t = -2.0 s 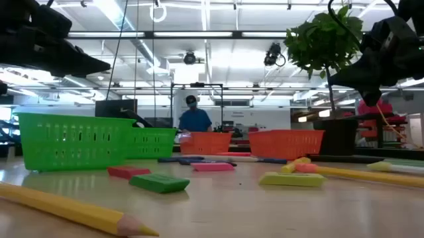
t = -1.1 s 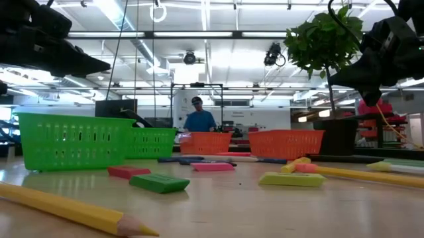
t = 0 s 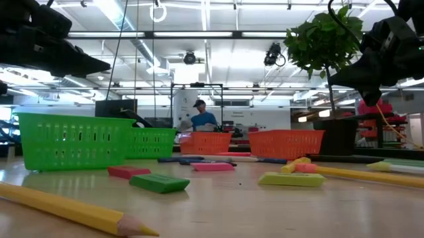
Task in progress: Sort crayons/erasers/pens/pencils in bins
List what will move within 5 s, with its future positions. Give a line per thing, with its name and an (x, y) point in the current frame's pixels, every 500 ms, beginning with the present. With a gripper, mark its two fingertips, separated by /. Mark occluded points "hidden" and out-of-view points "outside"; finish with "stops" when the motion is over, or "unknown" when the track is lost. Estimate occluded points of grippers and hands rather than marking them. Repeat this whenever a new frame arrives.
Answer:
robot's left gripper: (110, 67)/(108, 67) (110, 67)/(109, 67) (112, 57)/(110, 58) outside outside outside (217, 75)/(219, 74) (207, 126)/(218, 121) (215, 155)/(226, 153) (214, 161)/(223, 160) (218, 161)/(221, 162)
robot's right gripper: (328, 83)/(328, 83) (328, 83)/(328, 83) (328, 83)/(328, 83) (328, 83)/(328, 83) (328, 83)/(328, 84) (325, 69)/(325, 69) (322, 58)/(322, 58) (322, 68)/(322, 68) (323, 72)/(323, 73) stops

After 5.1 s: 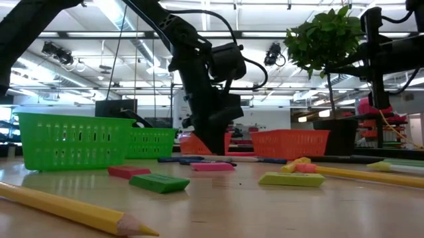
pink pen: (237, 154) (237, 154) (237, 154) (236, 154) (235, 154) (235, 154) (231, 151) (222, 142) (196, 106) (161, 114) (145, 136)
robot's left gripper: (218, 160)/(220, 161) (217, 135)/(219, 134) (224, 95)/(225, 95) (222, 131)/(230, 128) (225, 148)/(233, 148) (223, 162)/(231, 163) (220, 166)/(222, 167) (211, 148)/(212, 148) (193, 101)/(194, 100) (147, 120)/(150, 120) (141, 130)/(148, 129)
robot's right gripper: (323, 73)/(323, 73) (323, 75)/(323, 76) (323, 77)/(323, 77) (323, 77)/(323, 77) (323, 76)/(324, 77) (327, 44)/(327, 44) (320, 3)/(320, 4) outside outside outside outside

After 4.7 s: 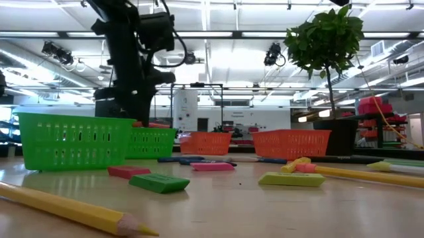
pink pen: (146, 124) (145, 144) (144, 152) stops
black pen: (345, 159) (345, 159) (345, 159) (345, 159) (345, 159) (345, 159) (326, 122) (302, 76) (278, 30) hidden hidden
robot's left gripper: (141, 128)/(146, 127) (143, 129)/(153, 127) (179, 64)/(187, 58) (179, 33)/(186, 25) (180, 30)/(186, 22) (180, 29)/(186, 22) (188, 21)/(194, 12) (189, 20)/(194, 12) (201, 2)/outside outside outside
robot's right gripper: outside outside (307, 65)/(308, 67) (348, 112)/(347, 114) (371, 154)/(368, 154) (370, 167)/(369, 166) (368, 170)/(367, 170) (341, 122)/(340, 123) (280, 33)/(280, 36) outside/(249, 0) (238, 2)/(239, 5)

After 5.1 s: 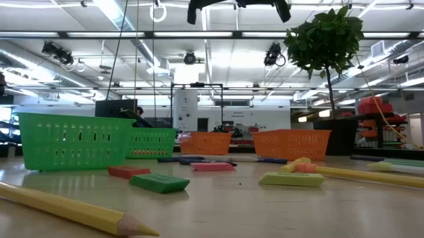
black pen: hidden hidden hidden (189, 38) (163, 79) (148, 108) hidden hidden hidden hidden hidden
robot's left gripper: outside outside outside (224, 13)/(226, 10) (152, 87)/(154, 86) (158, 109)/(161, 107) (159, 105)/(170, 97) (174, 35)/(179, 24) (163, 5)/outside outside outside
robot's right gripper: (236, 2)/(237, 5) (235, 2)/(236, 5) outside/(234, 2) outside/(240, 11) (262, 20)/(269, 31) (266, 22)/(273, 34) (267, 22)/(273, 33) (244, 63)/(250, 71) (209, 119)/(216, 123) (211, 151)/(217, 152) (214, 161)/(218, 161)

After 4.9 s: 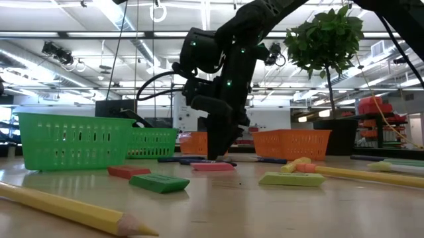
dark blue crayon: (207, 163) (199, 164) (192, 165) stops
robot's left gripper: outside outside outside outside outside outside (167, 5)/outside (170, 13)/(175, 2) (165, 17)/(169, 8) (196, 51)/(197, 43) (212, 121)/(209, 117)
robot's right gripper: (213, 161)/(218, 160) (222, 154)/(223, 154) (222, 93)/(222, 93) (240, 132)/(242, 132) (247, 147)/(248, 147) (252, 160)/(253, 159) (254, 164)/(254, 164) (248, 145)/(248, 145) (244, 95)/(244, 96) (270, 15)/(272, 19) outside

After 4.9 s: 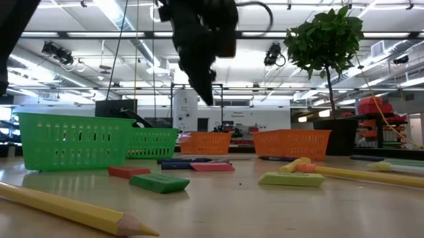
white pen: (224, 156) (225, 156) (227, 156) (228, 155) (229, 155) (229, 155) (228, 155) (224, 156) (220, 156) (215, 156) (214, 156)
robot's left gripper: (211, 108)/(209, 102) (210, 139)/(210, 138) (212, 147)/(210, 145) (209, 160)/(209, 159) (246, 131)/(246, 131) (236, 158)/(233, 159) (236, 165)/(236, 166) (232, 160)/(233, 160) (229, 114)/(229, 114) (213, 132)/(213, 131) (200, 162)/(198, 162)

